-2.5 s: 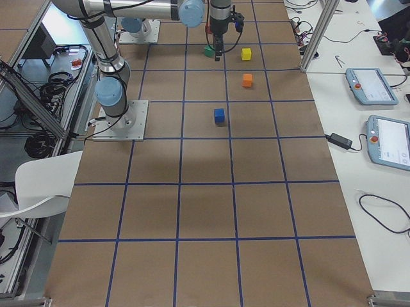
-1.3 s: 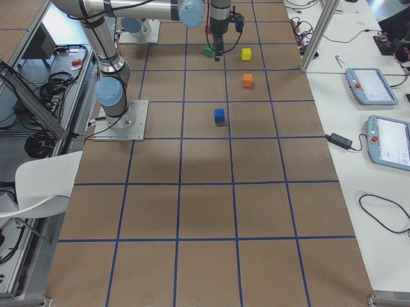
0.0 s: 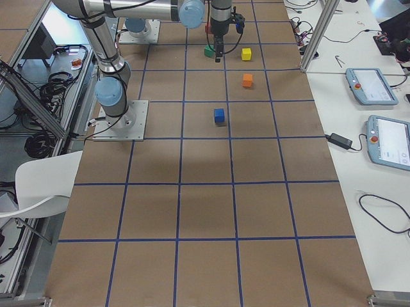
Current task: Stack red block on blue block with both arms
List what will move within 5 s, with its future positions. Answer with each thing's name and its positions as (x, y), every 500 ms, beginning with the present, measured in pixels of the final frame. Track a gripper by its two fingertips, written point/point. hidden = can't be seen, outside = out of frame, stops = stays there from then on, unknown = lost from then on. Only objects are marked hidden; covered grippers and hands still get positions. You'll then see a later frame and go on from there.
red block: (209, 29) (209, 29) (209, 29) hidden hidden hidden (222, 49) (223, 52) (224, 59) (225, 65) (225, 67)
robot's left gripper: outside/(216, 1) (211, 14)/(208, 21) (209, 20)/(207, 27) (210, 23)/(207, 30) (212, 24)/(211, 28) (221, 27)/(221, 32) (223, 41)/(224, 46) (222, 53)/(223, 58) (226, 52)/(226, 61) (232, 28)/(233, 37) outside

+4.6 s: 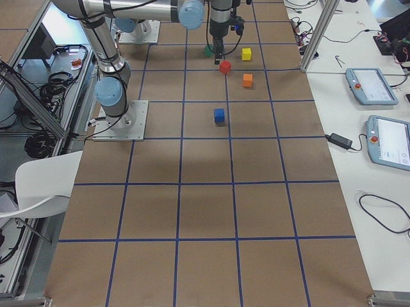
robot's left gripper: (231, 17)/(231, 26) outside outside stops
robot's right gripper: (215, 52)/(217, 64) (217, 52)/(219, 64) (224, 45)/(222, 58) (228, 46)/(221, 56) (228, 51)/(221, 61) (229, 55)/(222, 64) (230, 57)/(223, 67) (228, 60)/(221, 69) (228, 62)/(221, 70) (225, 62)/(221, 67) (227, 58)/(223, 63)

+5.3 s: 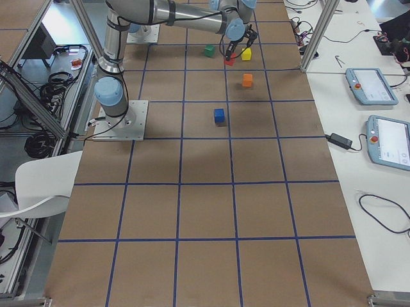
red block: (229, 59) (231, 71) (228, 86) (226, 95) (223, 102) (221, 108) stops
robot's right gripper: (230, 54)/(227, 60) (231, 63)/(230, 70) (228, 82)/(229, 90) (226, 91)/(226, 99) (222, 101)/(223, 109) (220, 102)/(221, 110) (218, 102)/(219, 111) (218, 103)/(219, 111) (218, 103)/(219, 111) (219, 100)/(220, 112) (222, 88)/(224, 102)

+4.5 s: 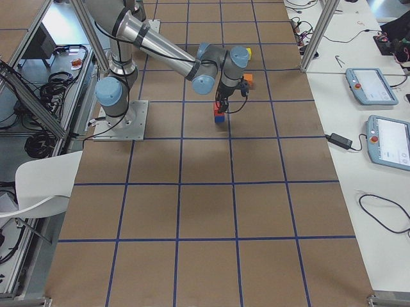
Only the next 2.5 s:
robot's right gripper: (219, 100)/(220, 112) (222, 88)/(224, 102) (223, 59)/(226, 73) (220, 44)/(222, 57) (216, 40)/(220, 53) (213, 41)/(217, 54)

